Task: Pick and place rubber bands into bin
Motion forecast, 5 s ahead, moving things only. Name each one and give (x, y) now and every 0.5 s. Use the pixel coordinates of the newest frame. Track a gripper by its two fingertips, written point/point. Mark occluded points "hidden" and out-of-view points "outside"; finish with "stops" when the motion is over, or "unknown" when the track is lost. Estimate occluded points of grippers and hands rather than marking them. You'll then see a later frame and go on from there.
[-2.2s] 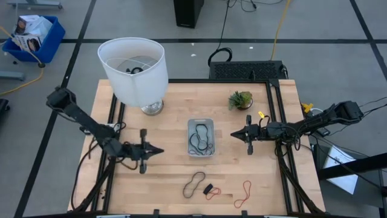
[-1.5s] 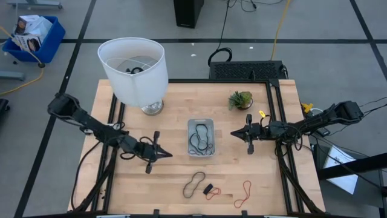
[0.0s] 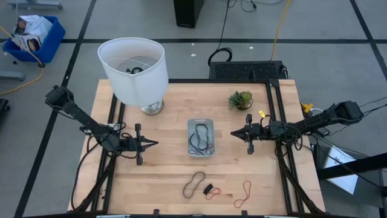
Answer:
small thick black band: (208, 189) (208, 189) (208, 189) (208, 189) (208, 189) (208, 189) (208, 189) (205, 173) (200, 146) stops
robot's right gripper: (232, 133)/(232, 133) (232, 133)/(232, 131) (225, 164)/(223, 155) (212, 188)/(209, 180) (212, 193)/(208, 184) (209, 193)/(205, 185) (208, 188)/(207, 186) (206, 185)/(206, 185) (198, 142)/(198, 141) (199, 143)/(199, 142) (200, 141)/(200, 139)

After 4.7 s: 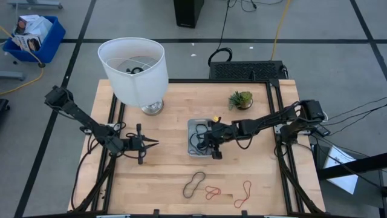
robot's left gripper: (159, 141)/(159, 143) (159, 141)/(159, 143) (159, 141)/(159, 143) (159, 141)/(159, 143) (159, 141)/(159, 143) (161, 142)/(162, 144) (190, 169)/(190, 170) (217, 185)/(216, 188) (217, 183)/(215, 194) (215, 183)/(214, 194) (214, 185)/(212, 194)
robot's right gripper: (200, 143)/(200, 143) (200, 143)/(200, 137) (204, 150)/(203, 143) (227, 177)/(226, 177) (229, 149)/(229, 149) (237, 145)/(237, 145) (236, 143)/(236, 143) stops

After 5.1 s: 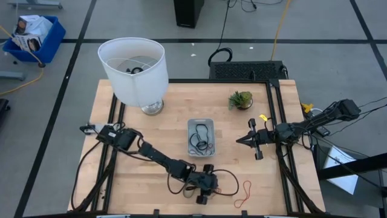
twisted red rubber band: (213, 193) (214, 192) (215, 191) (220, 190) (217, 182) (200, 163) (191, 149) (195, 144) (200, 139) stops
robot's left gripper: (213, 186)/(212, 192) (215, 189)/(215, 189) (219, 186)/(219, 187) (218, 183)/(218, 183) (215, 178)/(215, 178) (194, 161)/(194, 161) (185, 148)/(185, 148) (196, 143)/(196, 143) (198, 130)/(198, 130) (201, 132)/(201, 132) (201, 133)/(201, 133)

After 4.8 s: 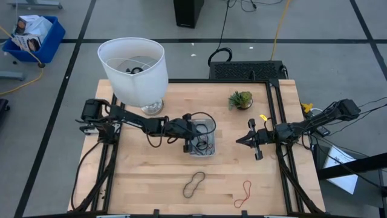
robot's left gripper: (201, 133)/(201, 133) (201, 131)/(201, 134) (201, 128)/(201, 136) (177, 142)/(177, 142) (163, 142)/(163, 142) (161, 139)/(161, 139) (162, 135)/(162, 136) stops
robot's right gripper: (237, 141)/(237, 141) (237, 141)/(237, 141) (237, 141)/(237, 141) (236, 141)/(236, 141) (236, 142)/(236, 142) (236, 142)/(236, 142) (236, 147)/(236, 145) (244, 180)/(241, 173) (251, 199)/(244, 190) (250, 196)/(244, 188) (248, 195)/(246, 193)

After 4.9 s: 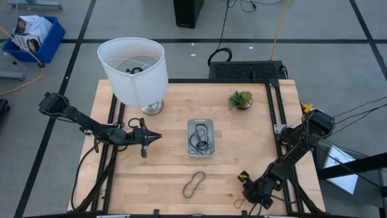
long red rubber band: (243, 194) (238, 182) (233, 170) (223, 155) (209, 143) (203, 137) stops
robot's left gripper: (162, 135)/(162, 137) (162, 135)/(162, 137) (162, 136)/(162, 137) (162, 136)/(162, 137) (162, 135)/(162, 137) (162, 135)/(162, 137) (162, 136)/(162, 137) (162, 136)/(162, 138) (162, 136)/(162, 138) (172, 141)/(172, 141) (185, 169)/(185, 172)
robot's right gripper: (248, 195)/(245, 191) (244, 196)/(243, 196) (239, 185)/(239, 185) (230, 158)/(230, 158) (216, 142)/(216, 142) (206, 133)/(206, 133) (203, 134)/(203, 133) (223, 131)/(223, 131) (230, 131)/(230, 131) stops

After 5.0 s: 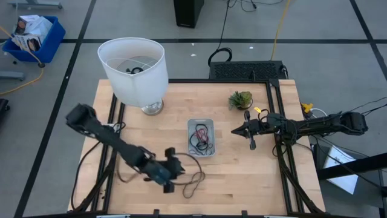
long black rubber band: (194, 185) (194, 185) (194, 185) (194, 185) (194, 177) (194, 169) (194, 160) (198, 151) (202, 141) (204, 136) (203, 137)
robot's left gripper: (185, 169)/(185, 172) (190, 174)/(190, 184) (190, 176)/(191, 186) (191, 178)/(192, 187) (190, 176)/(191, 184) (190, 179)/(190, 179) (195, 156)/(195, 156) (199, 126)/(199, 126) (202, 125)/(202, 125) (201, 126)/(201, 128) (200, 126)/(200, 130)

